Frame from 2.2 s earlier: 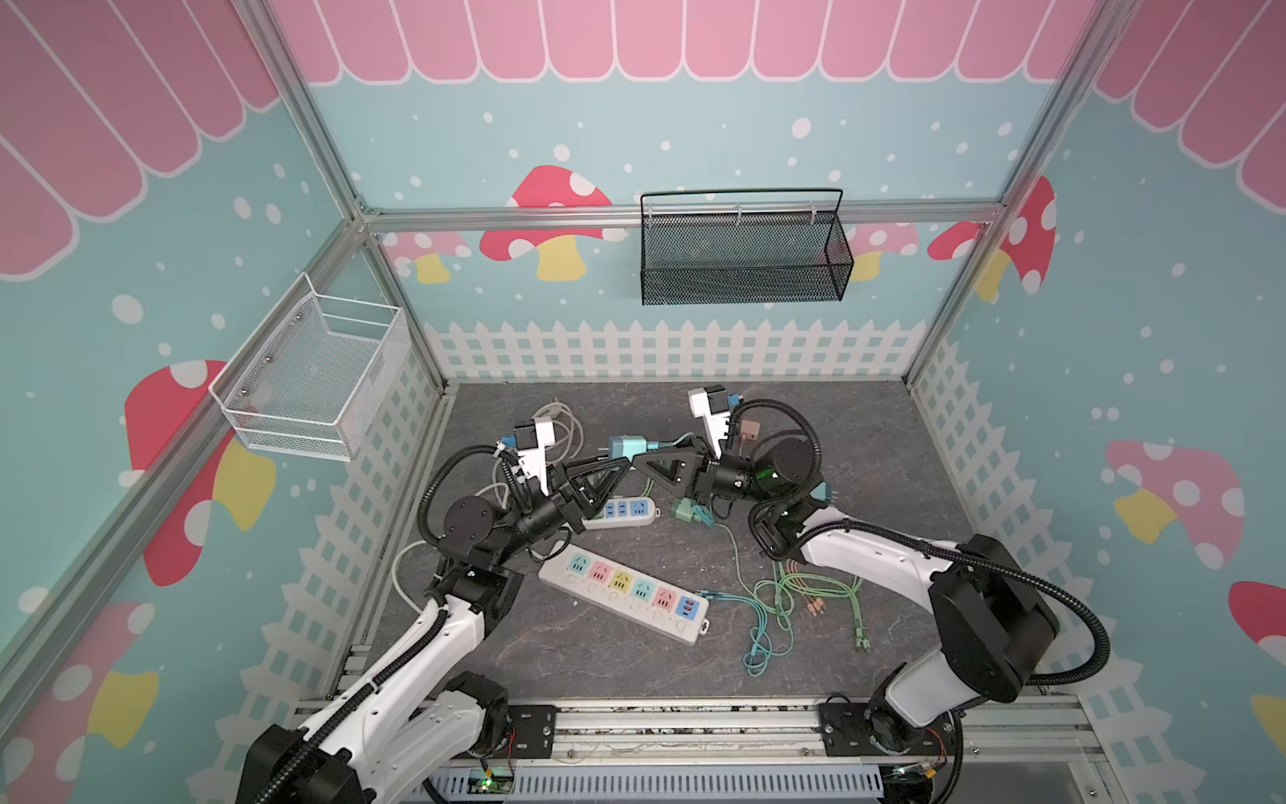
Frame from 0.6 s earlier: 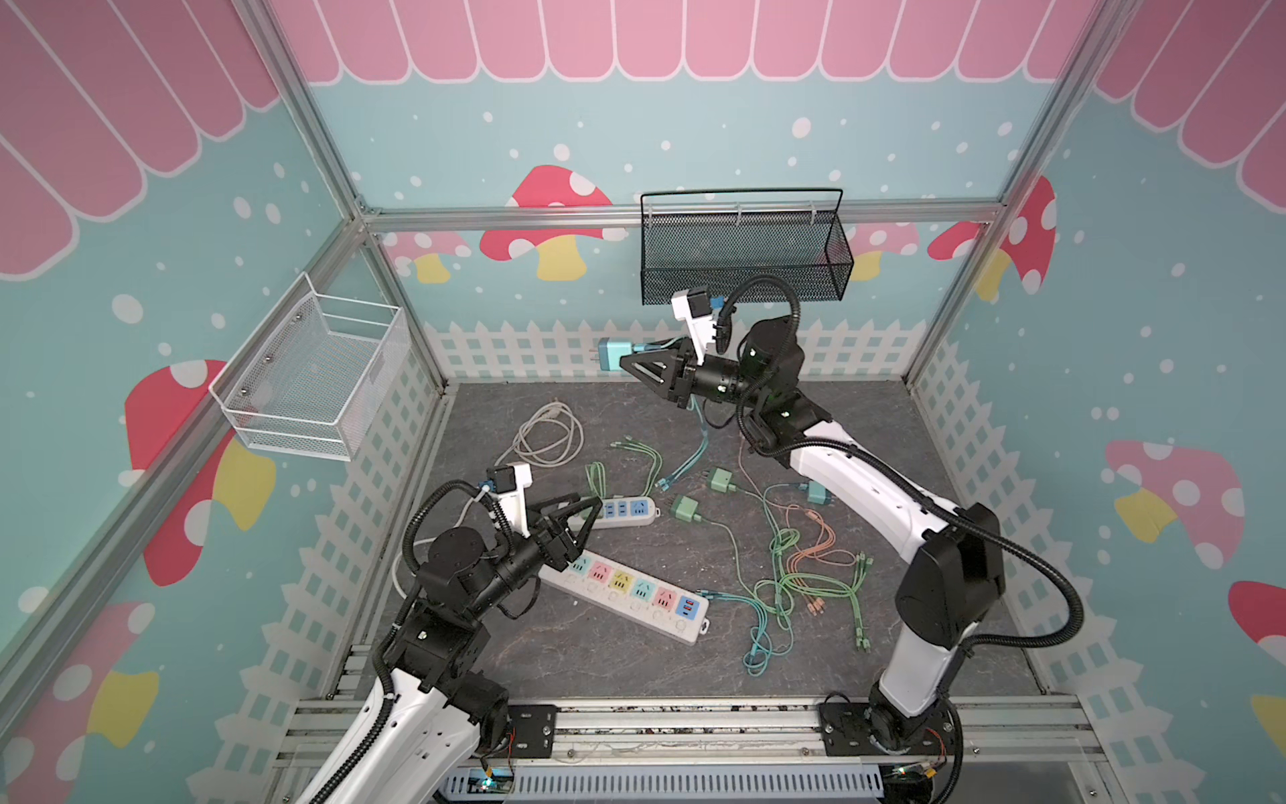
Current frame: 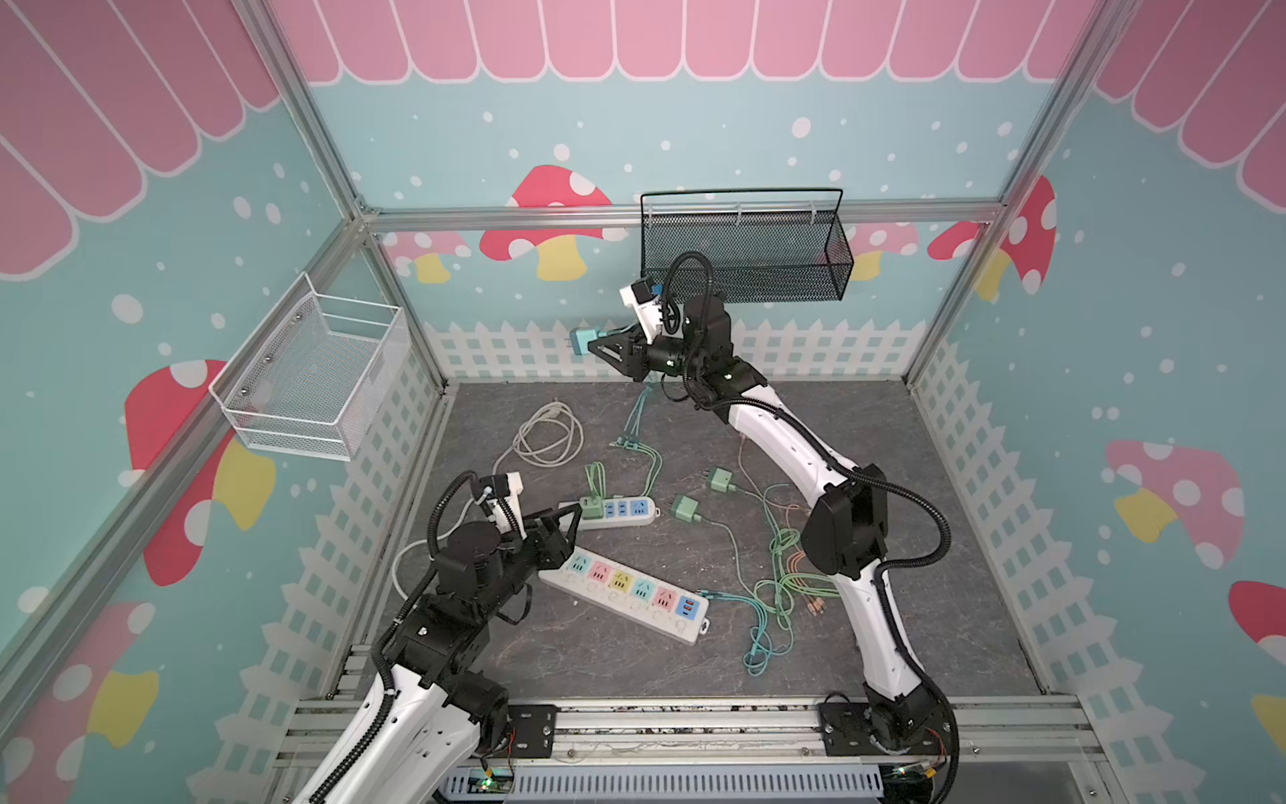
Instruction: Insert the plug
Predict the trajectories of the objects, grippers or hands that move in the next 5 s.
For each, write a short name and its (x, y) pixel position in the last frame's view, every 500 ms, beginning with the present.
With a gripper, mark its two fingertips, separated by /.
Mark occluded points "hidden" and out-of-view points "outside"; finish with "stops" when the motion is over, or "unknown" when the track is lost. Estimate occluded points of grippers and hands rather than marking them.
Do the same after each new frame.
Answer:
teal charger plug: (585, 342) (609, 428) (625, 440) (627, 454) hidden hidden hidden hidden hidden hidden hidden
robot's left gripper: (554, 512)/(579, 509) (548, 525)/(572, 518) (537, 535)/(558, 524) (547, 520)/(564, 511) (553, 521)/(565, 515) (558, 514)/(567, 510) stops
robot's right gripper: (590, 345)/(595, 339) (608, 430)/(614, 426) (627, 442)/(635, 438) (626, 455)/(636, 452) (635, 466)/(647, 465) (625, 482)/(638, 480) (624, 490)/(637, 489) stops

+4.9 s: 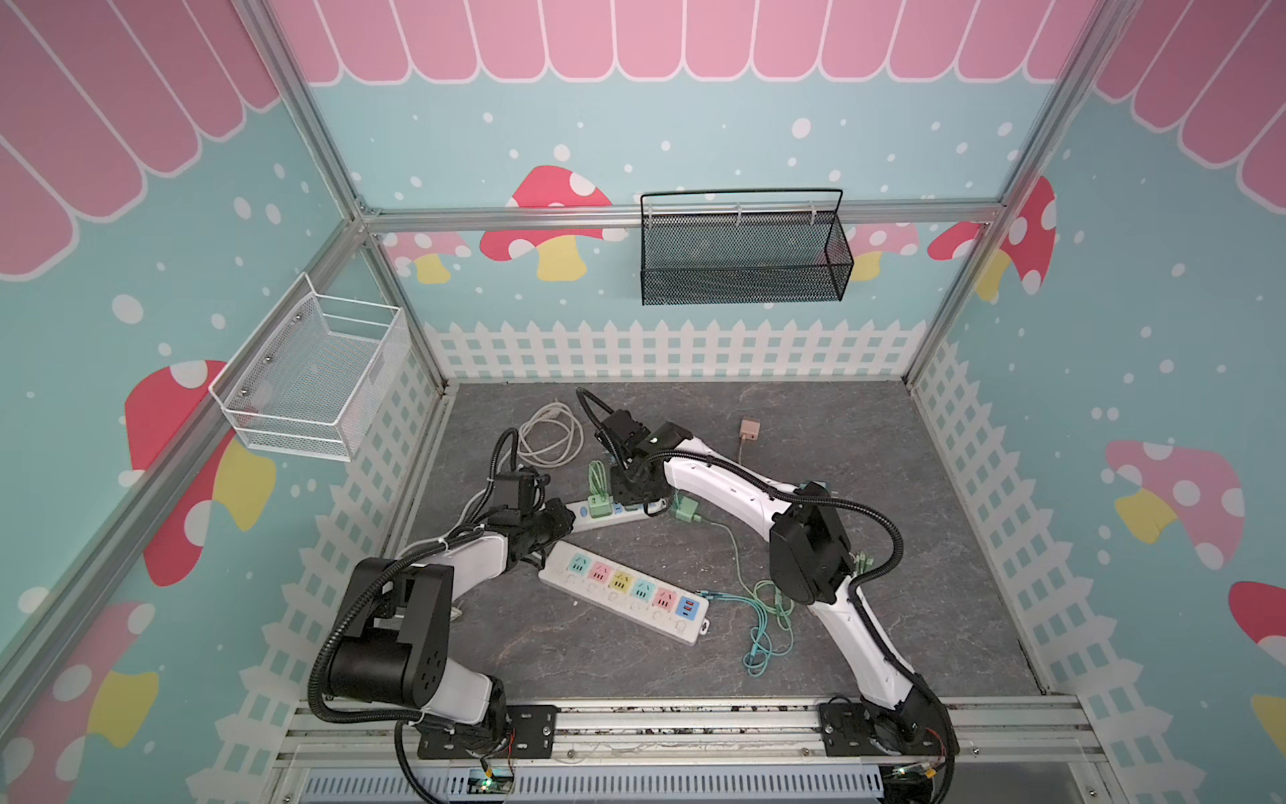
robot's left gripper: (567, 519)/(574, 515) (568, 519)/(575, 515) (569, 518)/(576, 514) (569, 518)/(576, 514) (571, 518)/(578, 514) (571, 518)/(578, 514) (566, 513)/(577, 506) (542, 506)/(563, 496) (530, 517)/(554, 506) stops
robot's right gripper: (627, 496)/(640, 494) (626, 493)/(638, 491) (624, 491)/(636, 488) (623, 492)/(638, 488) (626, 508)/(650, 500) (623, 530)/(651, 519) (655, 479)/(679, 473) (681, 474)/(708, 478) (672, 464)/(693, 472) (671, 475)/(688, 482) (665, 464)/(673, 468)

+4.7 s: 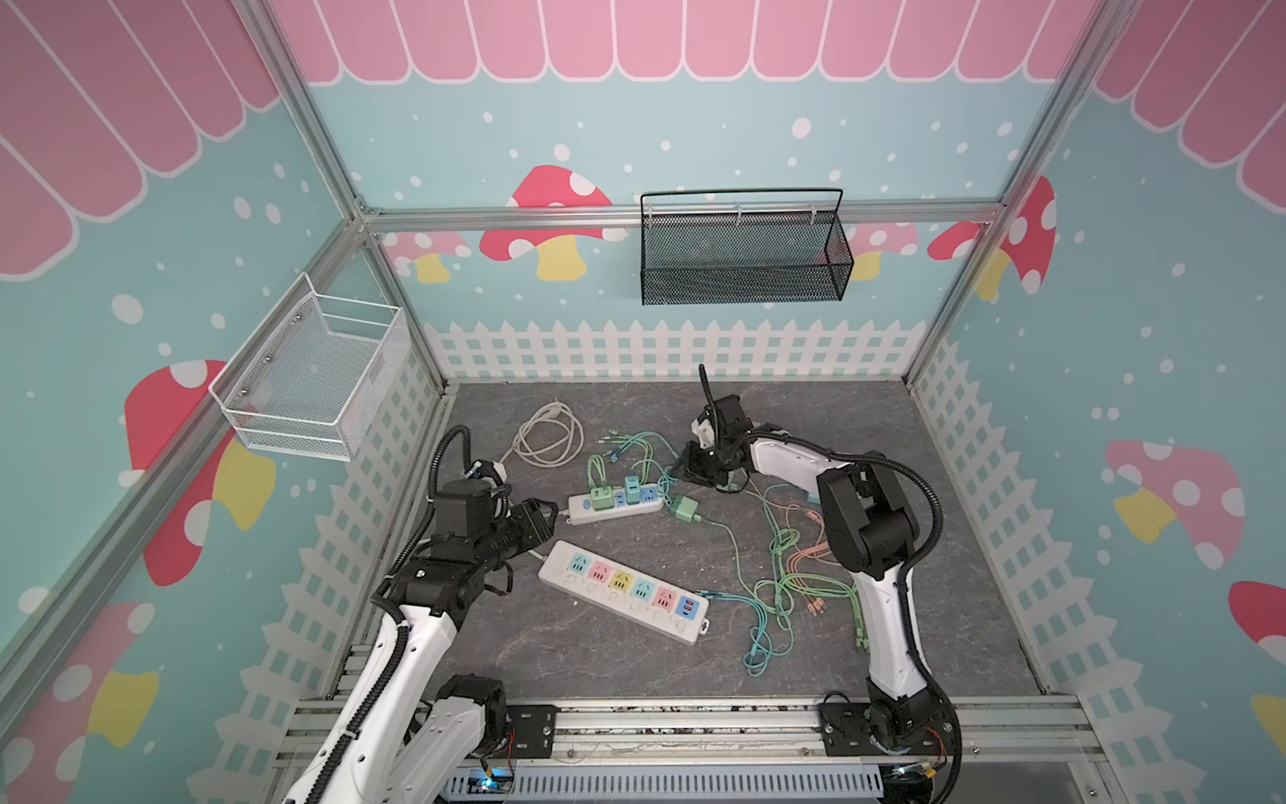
robot's right gripper: (671, 473)/(682, 478) (661, 464)/(667, 466) (652, 448)/(653, 448) (629, 410)/(630, 410) (631, 429)/(632, 428) (643, 451)/(656, 449) (657, 417)/(684, 409) (697, 469)/(727, 452) (693, 514)/(721, 495) (685, 521)/(712, 501) (677, 516)/(699, 499)

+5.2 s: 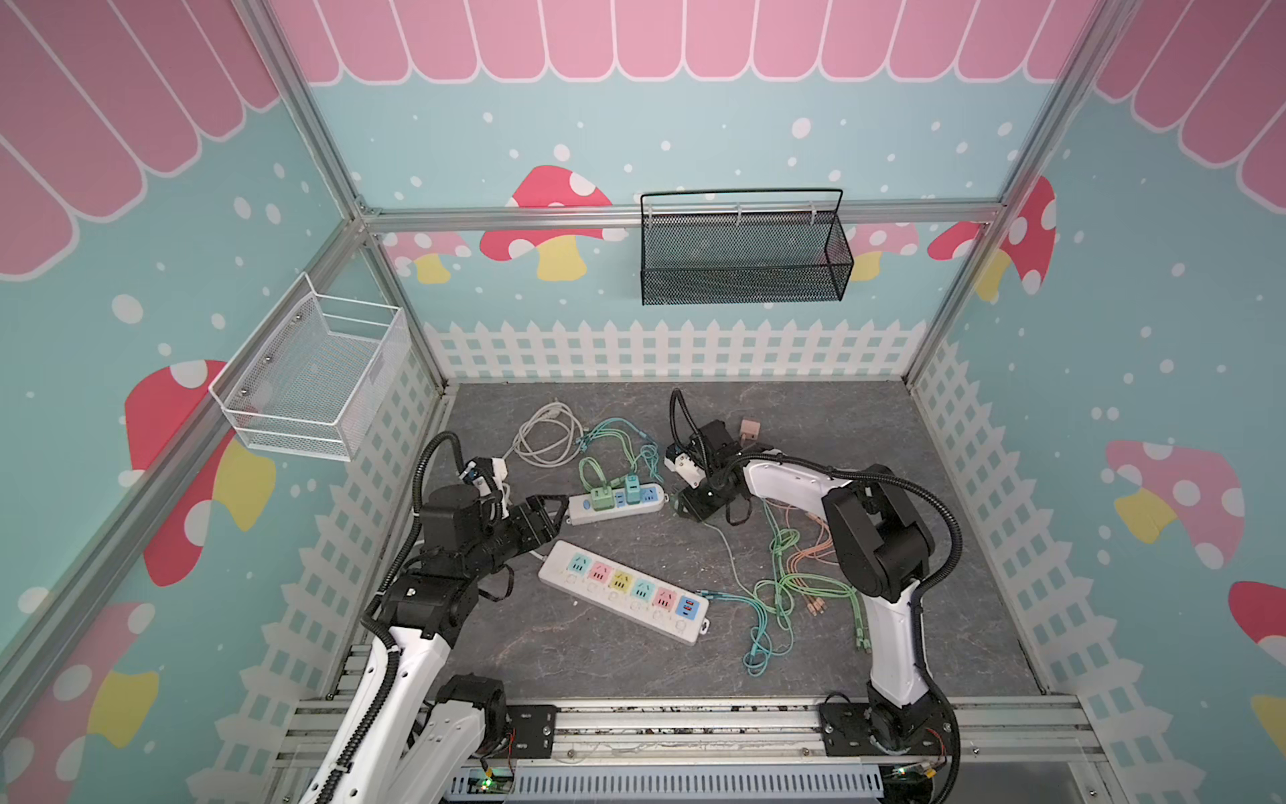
green charger plug: (683, 505) (681, 432) (710, 342) (741, 313) (696, 414) (661, 484) (651, 493) (649, 494) (644, 466) (636, 444) (625, 444)
robot's left gripper: (537, 512)/(565, 500) (537, 513)/(566, 501) (538, 512)/(566, 501) (544, 513)/(571, 503) (566, 501)/(589, 493) (615, 495)/(633, 489) (629, 496)/(642, 491) (638, 496)/(642, 495) (635, 471)/(640, 470) (629, 449)/(633, 449) (616, 449)/(620, 451)
robot's right gripper: (681, 513)/(694, 503) (676, 447)/(691, 436) (701, 358)/(719, 345) (732, 324)/(754, 310) (694, 442)/(708, 428) (657, 501)/(666, 481) (644, 509)/(651, 487) (641, 513)/(650, 485) (661, 483)/(691, 448) (652, 495)/(675, 479) (636, 467)/(646, 459)

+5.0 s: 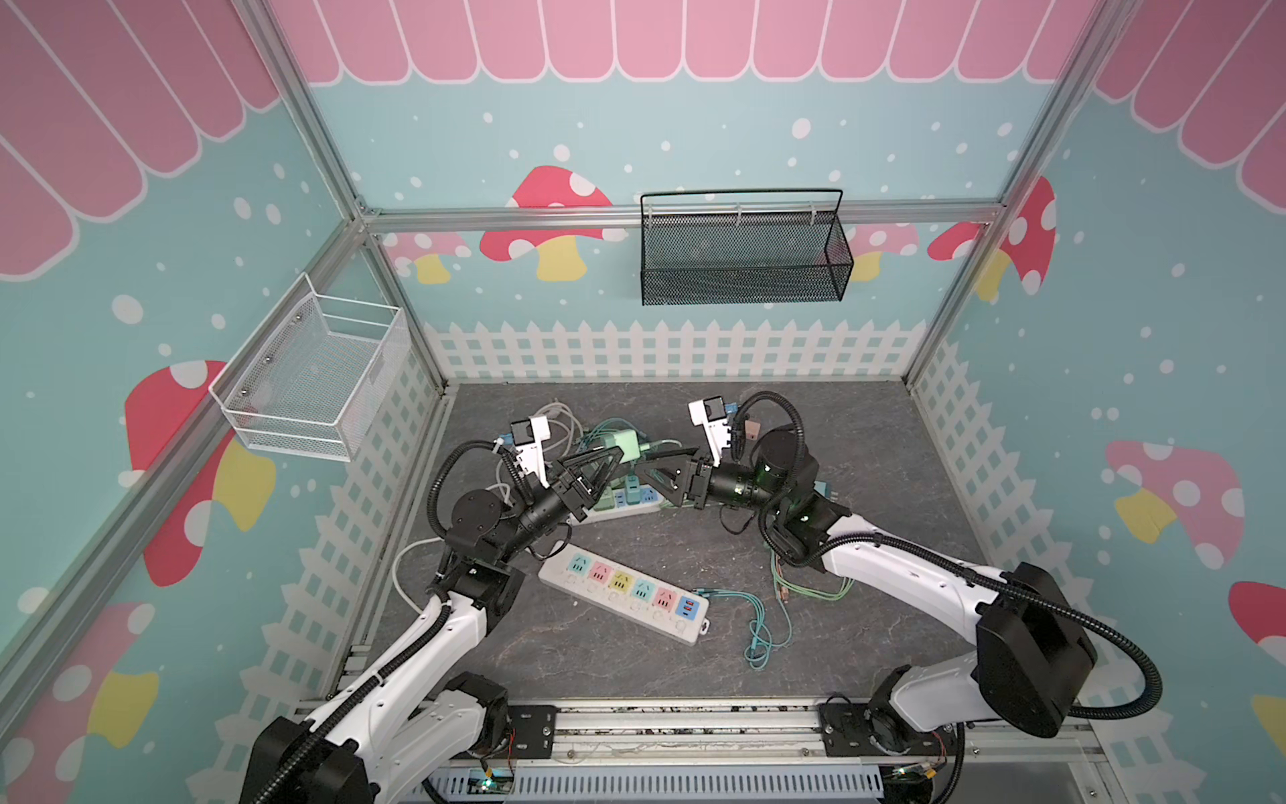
green charger plug: (625, 444) (624, 443) (623, 441) (624, 441) (631, 442) (652, 373) (658, 388) (659, 425) (657, 452) (653, 472) (655, 482)
robot's left gripper: (616, 449)/(620, 451) (617, 445)/(619, 448) (618, 450)/(619, 454) (619, 450)/(620, 453) (616, 455)/(622, 464) (583, 481)/(602, 488) (562, 513)/(589, 506) (549, 527)/(573, 515) (557, 523)/(572, 515) (564, 514)/(574, 509) (570, 502)/(577, 498)
robot's right gripper: (636, 467)/(646, 459) (633, 460)/(636, 452) (630, 448)/(630, 441) (628, 449)/(627, 444) (637, 446)/(638, 442) (665, 378)/(670, 373) (650, 340)/(657, 334) (659, 420)/(665, 412) (658, 467)/(661, 457) (655, 480)/(657, 469) (656, 490)/(658, 479)

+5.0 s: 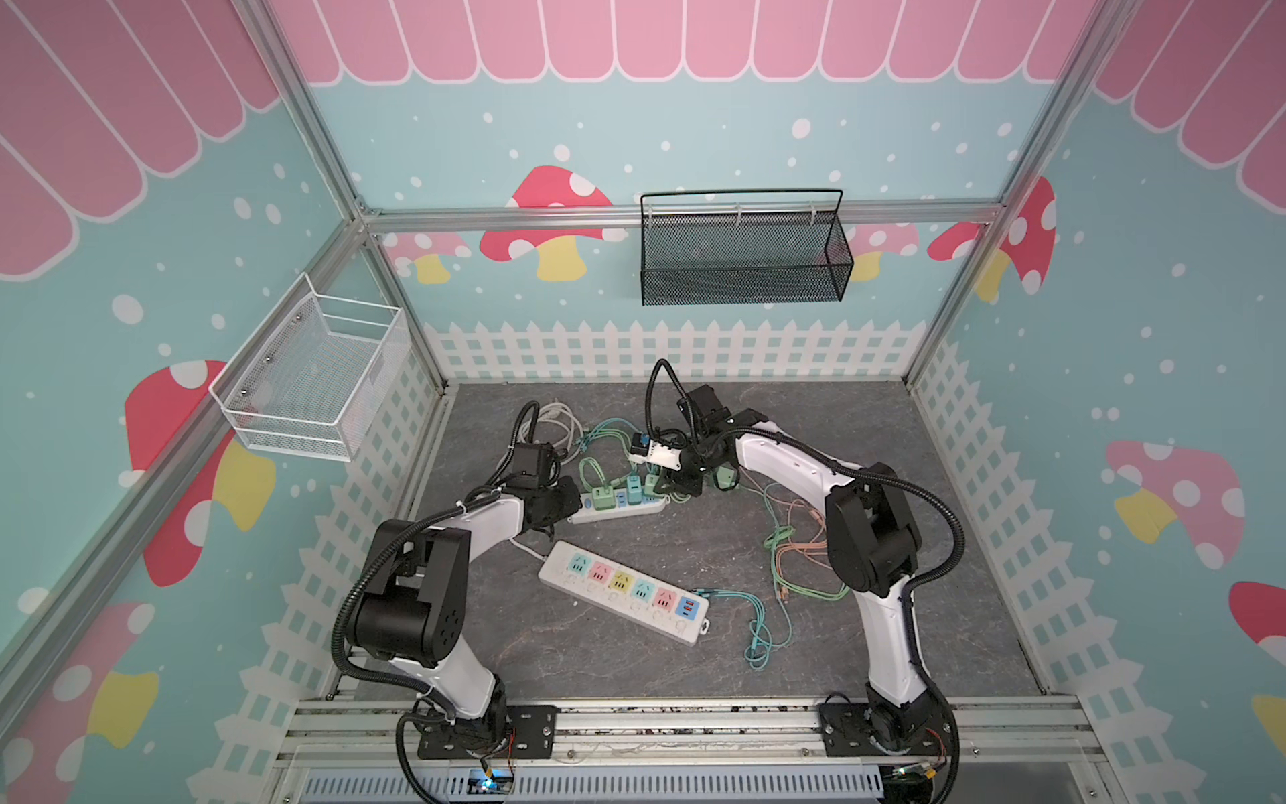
robot's left gripper: (570, 502)/(577, 498) (573, 495)/(579, 492) (574, 493)/(580, 490) (573, 494)/(581, 490) (564, 508)/(576, 503) (567, 507)/(577, 502) (569, 500)/(579, 496) (560, 510)/(570, 506) (556, 496)/(570, 489) (547, 487)/(568, 477) (537, 493)/(563, 482)
robot's right gripper: (656, 490)/(658, 479) (655, 491)/(657, 480) (655, 493)/(656, 482) (656, 494)/(656, 483) (655, 494)/(655, 483) (653, 503)/(653, 491) (653, 506)/(655, 494) (658, 515)/(662, 500) (676, 556)/(684, 527) (681, 537)/(694, 506) (750, 466)/(785, 455)

